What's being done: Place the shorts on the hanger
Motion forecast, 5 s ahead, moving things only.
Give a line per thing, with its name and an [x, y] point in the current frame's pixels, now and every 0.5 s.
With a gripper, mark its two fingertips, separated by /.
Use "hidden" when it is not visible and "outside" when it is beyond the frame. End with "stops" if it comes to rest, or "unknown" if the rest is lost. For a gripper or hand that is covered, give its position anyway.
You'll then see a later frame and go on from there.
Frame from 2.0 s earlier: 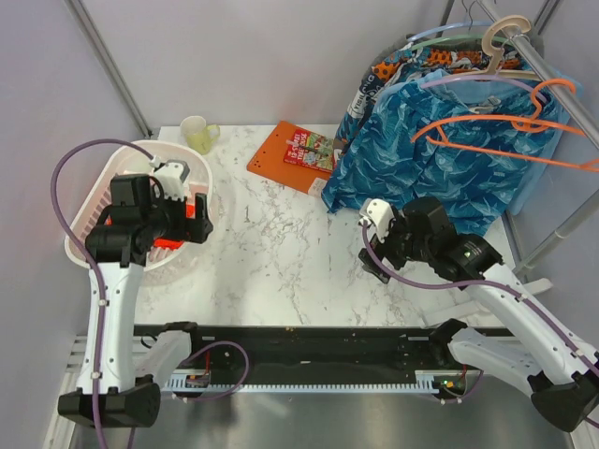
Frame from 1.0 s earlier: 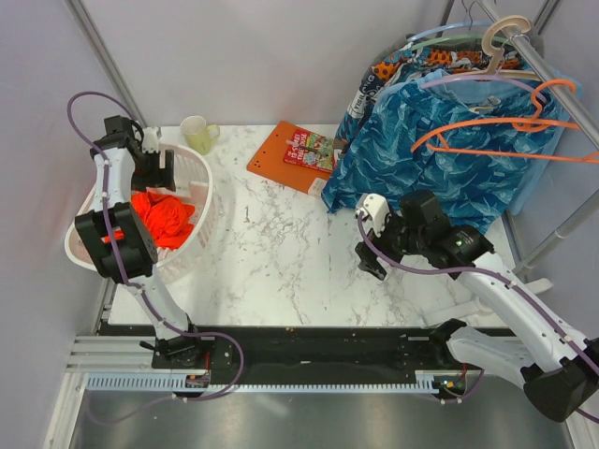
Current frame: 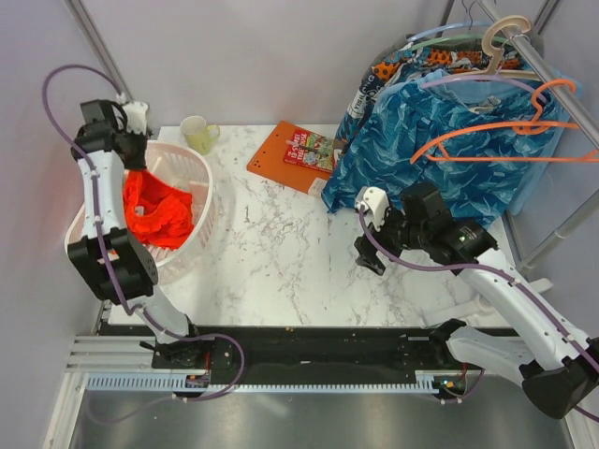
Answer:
orange shorts: [154, 211] [190, 165] [233, 145] [269, 182] [293, 243] [300, 261] [303, 258] [315, 237] [317, 229] [315, 226] [312, 252]
robot's left gripper: [144, 163]/[144, 163] [205, 73]/[205, 73] [223, 26]/[223, 26] [286, 80]/[286, 80] [340, 214]/[340, 214] [341, 246]/[341, 246] [278, 219]/[282, 234] [271, 254]/[280, 279] [295, 243]/[312, 257] [287, 232]/[289, 233] [262, 241]/[262, 241]
robot's right gripper: [357, 261]/[373, 232] [357, 254]/[374, 225] [358, 248]/[375, 218] [360, 236]/[381, 205] [363, 246]/[380, 210] [347, 256]/[351, 231] [346, 237]/[346, 237] [353, 192]/[353, 192] [354, 180]/[354, 180] [362, 186]/[362, 186] [354, 257]/[371, 230]

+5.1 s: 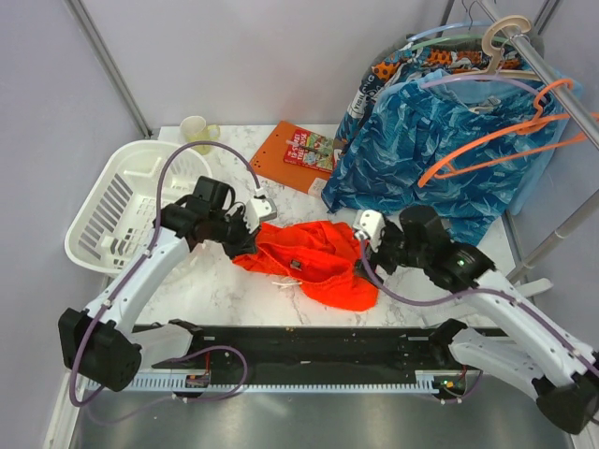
orange shorts: [312, 261] [313, 264] [315, 265] [312, 262] [298, 198] [306, 215] [315, 262] [317, 275] stops
robot's left gripper: [257, 250]/[257, 250] [255, 263]/[255, 263] [255, 263]/[255, 263] [255, 261]/[255, 261] [253, 146]/[253, 146] [243, 157]/[243, 157] [259, 220]/[259, 220] [261, 278]/[261, 279] [264, 227]/[272, 252] [343, 149]/[353, 183] [424, 175]/[438, 211]
robot's right gripper: [354, 272]/[366, 240] [350, 298]/[352, 274] [340, 290]/[343, 275] [340, 274]/[340, 274] [361, 159]/[361, 159] [392, 127]/[392, 127] [350, 194]/[350, 194] [349, 279]/[348, 266] [352, 258]/[356, 220] [395, 220]/[422, 176] [464, 181]/[518, 156]

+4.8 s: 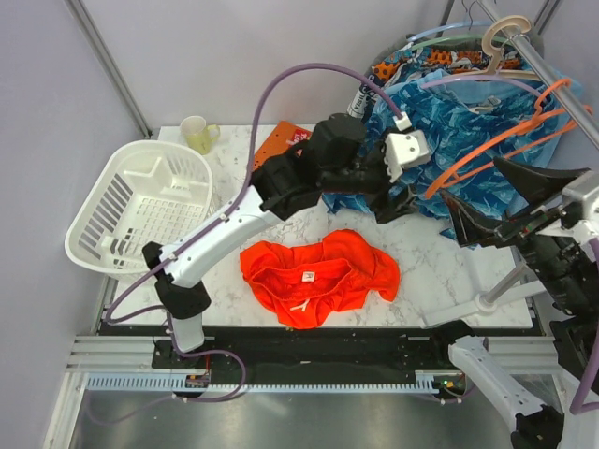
orange plastic hanger: [519, 134] [522, 134] [530, 120] [501, 109] [431, 165] [354, 262] [354, 260] [363, 255] [369, 257] [377, 262] [356, 265]
robot's left gripper: [408, 172]/[419, 208] [438, 175]/[450, 199] [457, 168]/[459, 170] [427, 154]/[429, 158] [348, 198]/[349, 202] [284, 275]/[284, 278] [286, 275]/[286, 278] [293, 267]/[293, 270] [287, 253]/[288, 260] [253, 255]/[258, 264] [252, 265]/[257, 274]
robot's right gripper: [445, 185]/[494, 154] [495, 172]/[560, 153] [532, 166]/outside [547, 162]/outside [474, 179]/[535, 156] [397, 243]/[413, 203] [391, 272]/[393, 235] [374, 263]/[374, 246] [368, 255]/[368, 253] [377, 264]/[377, 262] [348, 265]/[348, 262]

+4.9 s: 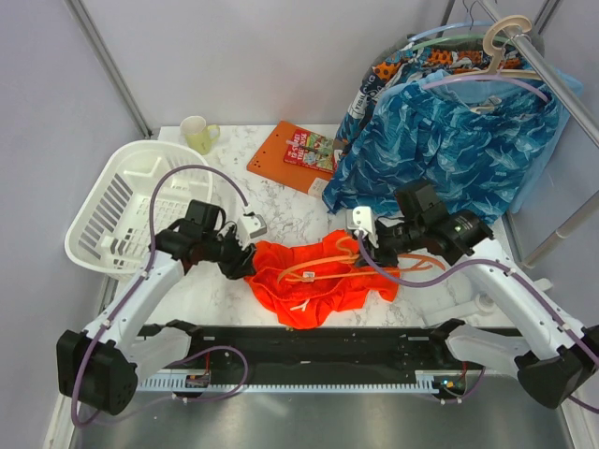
orange plastic hanger: [359, 264] [342, 268] [335, 267] [329, 266] [324, 265] [322, 266] [321, 266] [321, 262] [320, 256] [313, 246] [311, 237]
robot's left gripper: [251, 263]/[256, 272] [251, 273]/[254, 285] [254, 275]/[254, 289] [256, 275]/[255, 286] [267, 270]/[267, 272] [266, 261]/[266, 275] [252, 255]/[250, 279] [260, 270]/[260, 274] [261, 269]/[261, 273] [263, 266]/[264, 270] [264, 262]/[266, 265]
robot's right gripper: [354, 263]/[354, 261] [338, 266]/[338, 264] [330, 262]/[330, 260] [323, 267]/[323, 264] [319, 266]/[319, 263] [310, 269]/[310, 267] [308, 269]/[308, 266] [307, 268]/[308, 265] [322, 260]/[332, 224] [355, 268]/[370, 244] [348, 270]/[365, 251]

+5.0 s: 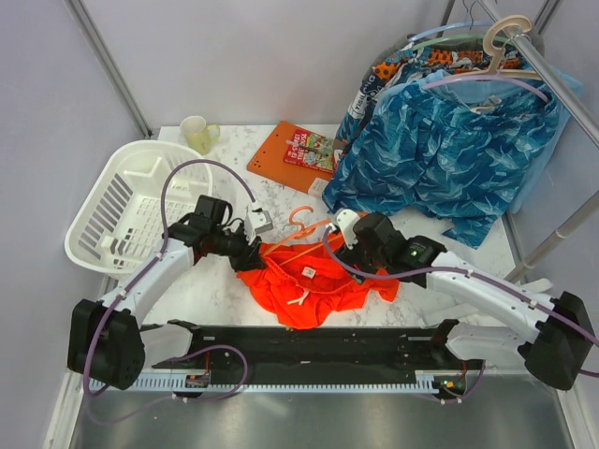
orange shorts: [318, 277] [318, 277] [316, 277] [315, 275] [314, 273] [315, 274] [315, 275] [314, 276] [314, 276] [314, 263] [319, 265]
orange plastic hanger: [311, 237] [307, 233] [300, 228] [298, 235] [296, 239] [303, 242] [308, 244] [310, 245] [312, 245] [313, 224] [335, 232]
robot's left gripper: [264, 262]/[266, 265] [263, 259]/[264, 263] [253, 256]/[255, 259] [243, 259]/[244, 263] [236, 261]/[237, 265] [251, 255]/[251, 260] [252, 255]/[253, 259] [257, 253]/[258, 257] [259, 254]/[259, 258] [257, 220]/[262, 243] [270, 190]/[274, 226]
robot's right gripper: [348, 270]/[365, 251] [346, 279]/[358, 257] [368, 253]/[368, 253] [381, 232]/[381, 232] [380, 227]/[380, 227] [371, 224]/[371, 224] [359, 243]/[370, 216] [330, 256]/[334, 232] [314, 247]/[315, 237] [321, 226]/[321, 226] [349, 227]/[349, 227]

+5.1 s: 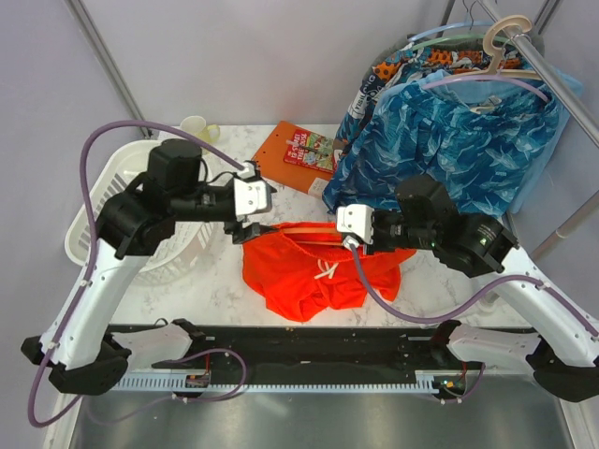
orange shorts: [320, 267] [329, 273] [337, 279] [336, 277] [339, 274] [343, 269] [345, 268] [350, 268] [383, 251] [426, 215] [443, 185]
orange plastic hanger: [339, 235] [353, 248] [361, 252] [361, 243] [362, 235] [361, 231] [362, 229] [371, 231] [415, 207] [473, 153] [484, 114]
robot's left gripper: [278, 193]/[280, 229] [316, 243]/[314, 262] [322, 251]/[322, 251] [325, 249]/[325, 249] [326, 243]/[326, 243] [324, 240]/[324, 240] [325, 240]/[325, 240] [318, 228]/[326, 244] [290, 183]/[301, 209] [291, 182]/[301, 208] [289, 187]/[298, 214]
robot's right gripper: [352, 231]/[352, 231] [360, 241]/[360, 241] [369, 252]/[372, 225] [387, 239]/[396, 218] [355, 232]/[356, 213] [331, 248]/[328, 232] [333, 235]/[331, 223] [335, 226]/[335, 226] [379, 196]/[379, 196] [438, 130]/[438, 130] [446, 107]/[446, 107]

